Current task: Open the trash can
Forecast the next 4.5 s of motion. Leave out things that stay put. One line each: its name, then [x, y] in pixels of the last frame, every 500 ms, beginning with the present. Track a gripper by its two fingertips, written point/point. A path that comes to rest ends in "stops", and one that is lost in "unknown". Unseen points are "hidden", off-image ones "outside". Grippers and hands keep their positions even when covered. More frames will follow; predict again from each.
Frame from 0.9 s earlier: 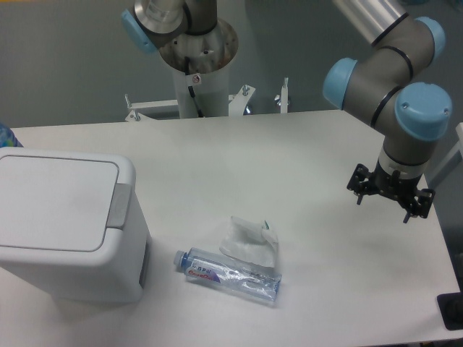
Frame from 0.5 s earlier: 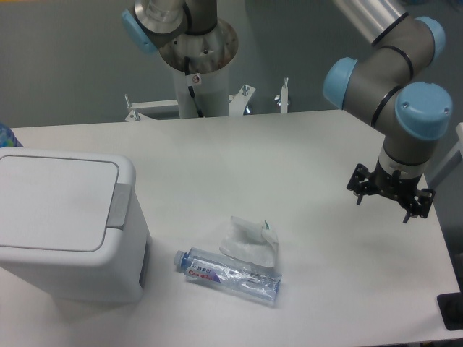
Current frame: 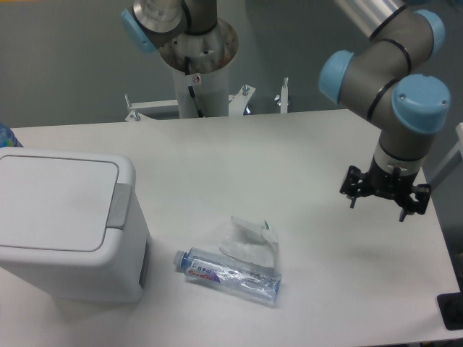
white trash can lid: [55, 203] [55, 203] [55, 203] [55, 203] [55, 203] [55, 203] [55, 203] [49, 200] [31, 192] [14, 184]
gripper: [403, 217]/[358, 205] [357, 224]/[308, 219] [292, 228]/[239, 224] [225, 218]/[169, 209] [186, 214]/[131, 202] [183, 218]/[129, 207] [179, 224]/[125, 213] [179, 224]/[126, 213] [179, 223]/[126, 212] [188, 224]/[133, 213]

